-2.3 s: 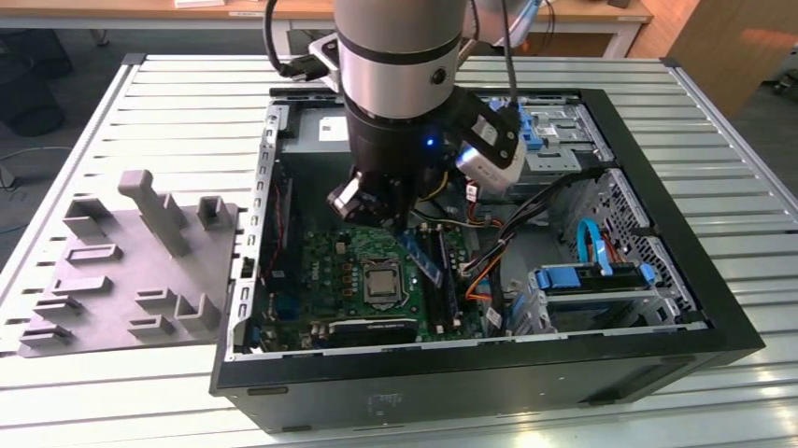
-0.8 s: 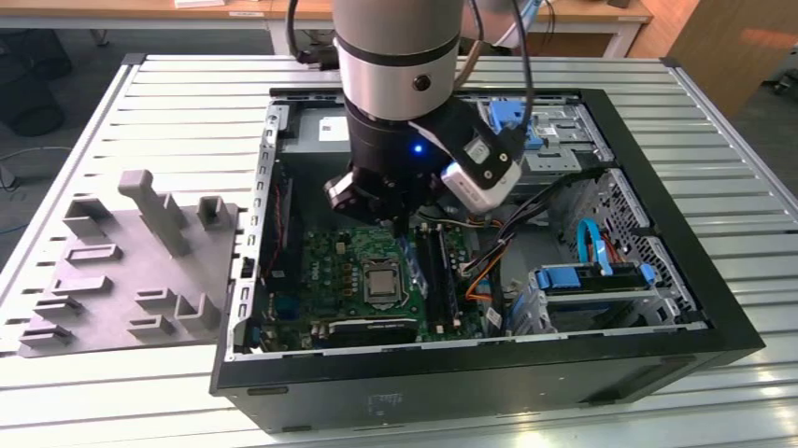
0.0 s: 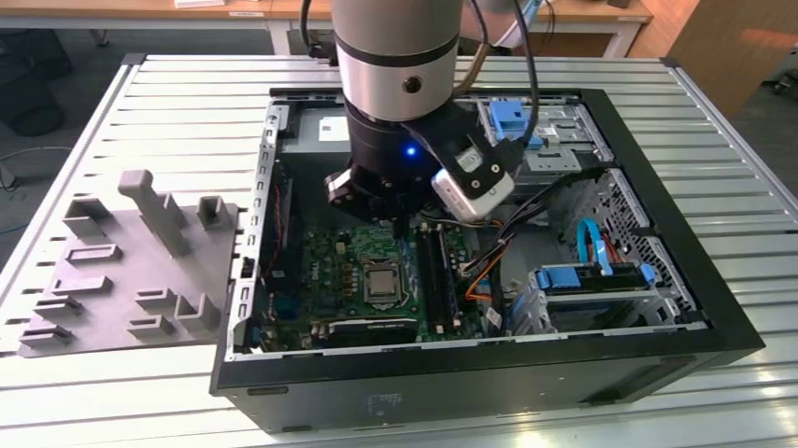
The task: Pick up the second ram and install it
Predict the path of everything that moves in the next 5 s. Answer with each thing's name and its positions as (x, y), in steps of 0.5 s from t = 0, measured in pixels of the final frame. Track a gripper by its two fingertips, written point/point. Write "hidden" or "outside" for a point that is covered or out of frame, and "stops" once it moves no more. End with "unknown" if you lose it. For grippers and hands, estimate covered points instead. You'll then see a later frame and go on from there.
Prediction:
blue RAM stick: (398, 231) (399, 232) (401, 232) (402, 233) (407, 236) (413, 241) (419, 246) (425, 251) (428, 255) stops
gripper: (403, 234)/(400, 235) (404, 236)/(401, 236) (404, 236)/(401, 236) (408, 236)/(405, 236) (415, 236)/(413, 236) (419, 238)/(416, 239) (425, 242)/(423, 243) (435, 246)/(432, 246) (434, 250)/(432, 250) (434, 254)/(431, 254) (434, 256)/(431, 257)

